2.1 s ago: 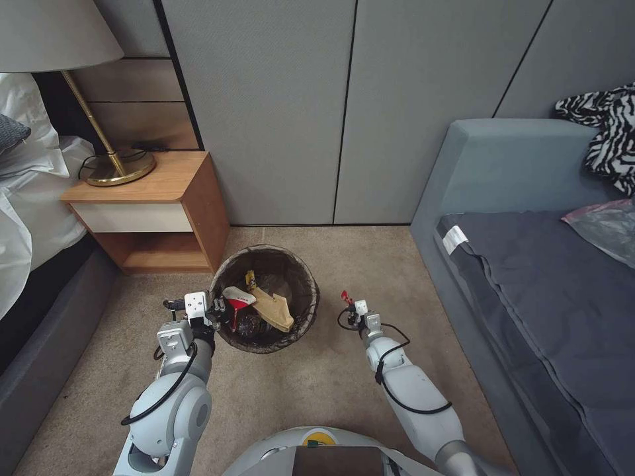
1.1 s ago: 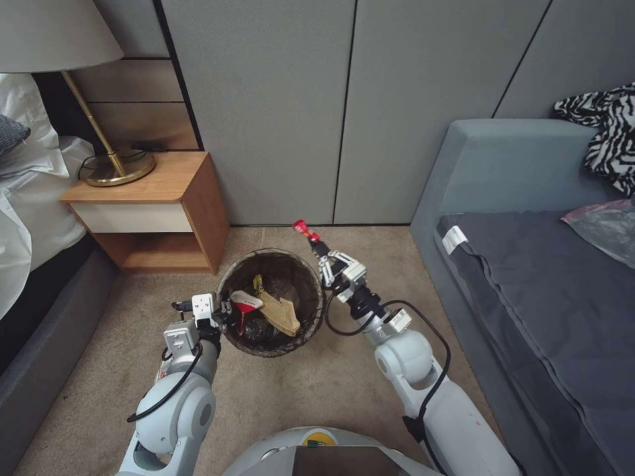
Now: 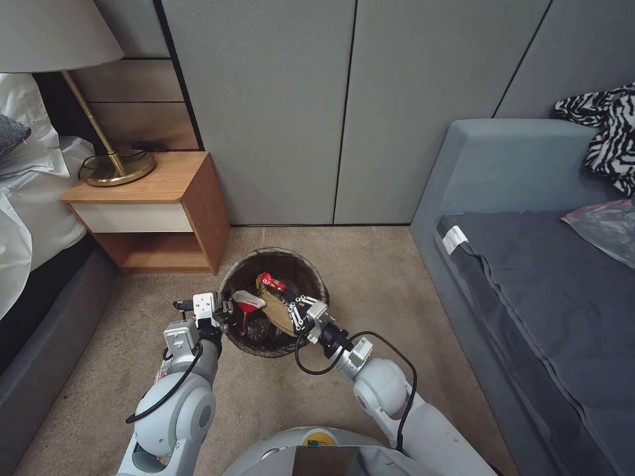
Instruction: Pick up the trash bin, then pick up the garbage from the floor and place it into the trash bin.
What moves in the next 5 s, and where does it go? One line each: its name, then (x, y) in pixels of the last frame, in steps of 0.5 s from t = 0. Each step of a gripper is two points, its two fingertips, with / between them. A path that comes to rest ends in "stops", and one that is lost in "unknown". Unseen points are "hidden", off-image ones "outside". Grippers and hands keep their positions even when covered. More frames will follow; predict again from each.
round trash bin with dark liner: (274, 302) (274, 301) (272, 302) (269, 302) (266, 299) (265, 296) stops
small red wrapper: (273, 283) (279, 293) (278, 297) (278, 302) (275, 297) (275, 293) (274, 292) (275, 292) (275, 292) hidden hidden
white crumpled tissue: hidden hidden hidden hidden hidden hidden hidden hidden hidden (228, 386) (257, 375)
robot's right gripper: (274, 284)/(273, 284) (283, 283)/(267, 299) (298, 266)/(265, 295) (349, 221)/(305, 245) (378, 224)/(333, 239) (407, 254)/(365, 259) (407, 250)/(365, 255) (407, 247)/(365, 252) stops

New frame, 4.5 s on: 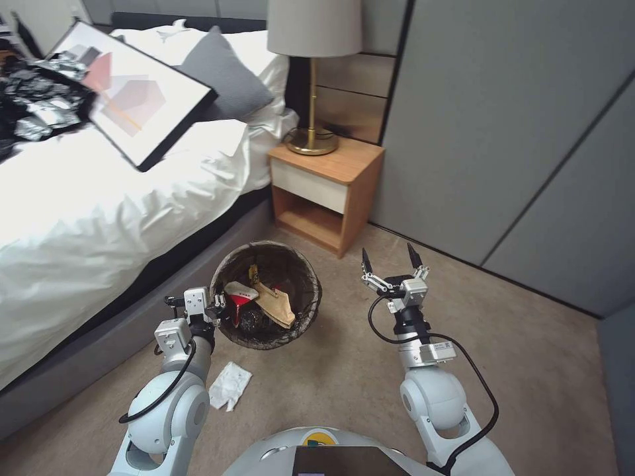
white crumpled tissue: (228, 386) (257, 375) (286, 365) (304, 360) stops
robot's right gripper: (406, 244)/(364, 250) (407, 243)/(364, 248) (407, 243)/(364, 248) (408, 242)/(365, 247) (408, 242)/(366, 246) (409, 241)/(367, 245) (383, 283)/(352, 279) (380, 298)/(351, 295) (382, 311)/(354, 308) (385, 314)/(358, 310) (385, 318)/(360, 315)

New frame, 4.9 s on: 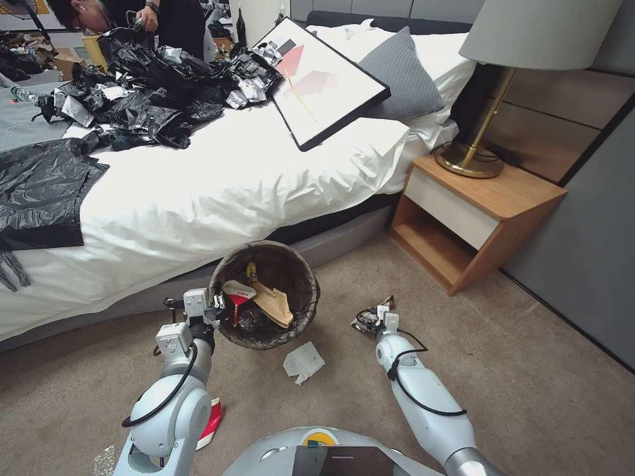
gold foil snack bag: (373, 313) (378, 308) (383, 303) (371, 275) (355, 241) (333, 220) (297, 250) (292, 265) (281, 279) (272, 289) (267, 292)
robot's right gripper: (386, 318)/(360, 315) (379, 317)/(364, 315) (371, 315)/(371, 315) (374, 301)/(374, 301) (368, 230)/(368, 230) (309, 235)/(309, 235) (282, 266)/(282, 266) (281, 278)/(281, 278) (275, 287)/(275, 287) (283, 280)/(267, 296) (293, 273)/(263, 303)

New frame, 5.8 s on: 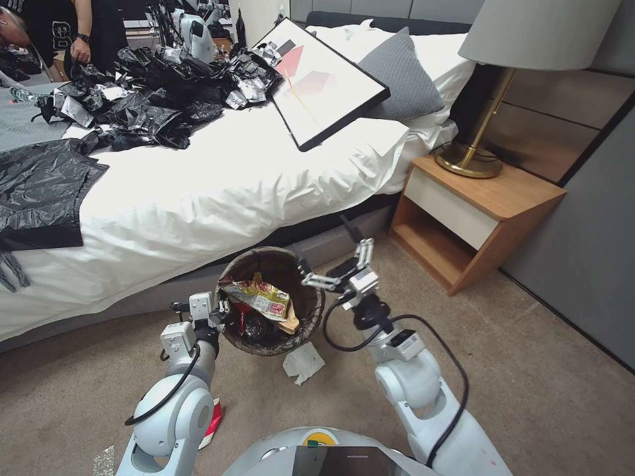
white crumpled tissue: (304, 362) (304, 362) (304, 362) (312, 363) (338, 366) (361, 372) stops
robot's right gripper: (357, 215)/(310, 239) (417, 226)/(369, 234) (421, 235)/(374, 241) (418, 233)/(371, 240) (417, 232)/(370, 239) (414, 236)/(369, 243) (401, 285)/(364, 286) (382, 318)/(350, 318) (384, 339)/(352, 341) (381, 348)/(351, 351) (377, 361)/(348, 364)

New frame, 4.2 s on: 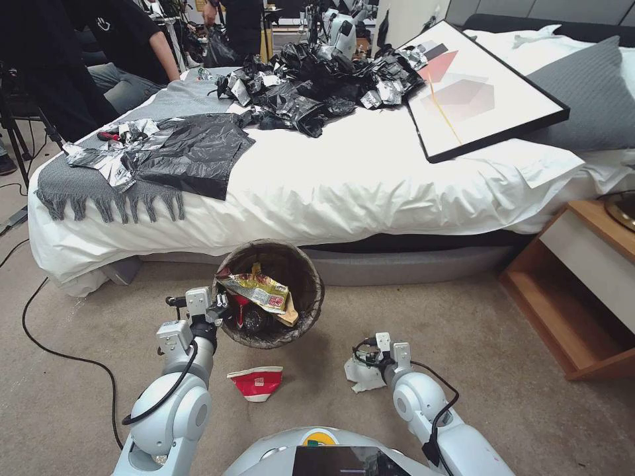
white crumpled tissue: (365, 373) (365, 373) (365, 373) (369, 371) (370, 370) (372, 370) (351, 339) (324, 300) (301, 271) (294, 284) (287, 296)
robot's right gripper: (383, 342)/(352, 344) (378, 353)/(348, 356) (377, 366)/(353, 368) (372, 369)/(359, 370) (367, 368)/(367, 368) (367, 366)/(367, 367) (368, 346)/(368, 346) (337, 242)/(337, 242) (295, 263)/(295, 263) (286, 279)/(286, 279) (291, 277)/(284, 283)

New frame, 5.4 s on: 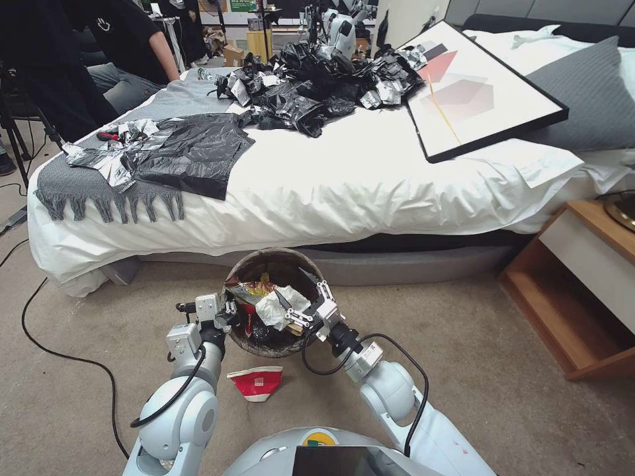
robot's right gripper: (298, 273)/(275, 293) (311, 261)/(277, 289) (347, 222)/(302, 247) (386, 242)/(342, 251) (385, 244)/(341, 253) (386, 243)/(342, 252) (385, 242)/(342, 251) (386, 242)/(343, 251) (391, 243)/(348, 252) (391, 279)/(354, 284) (386, 325)/(354, 335)

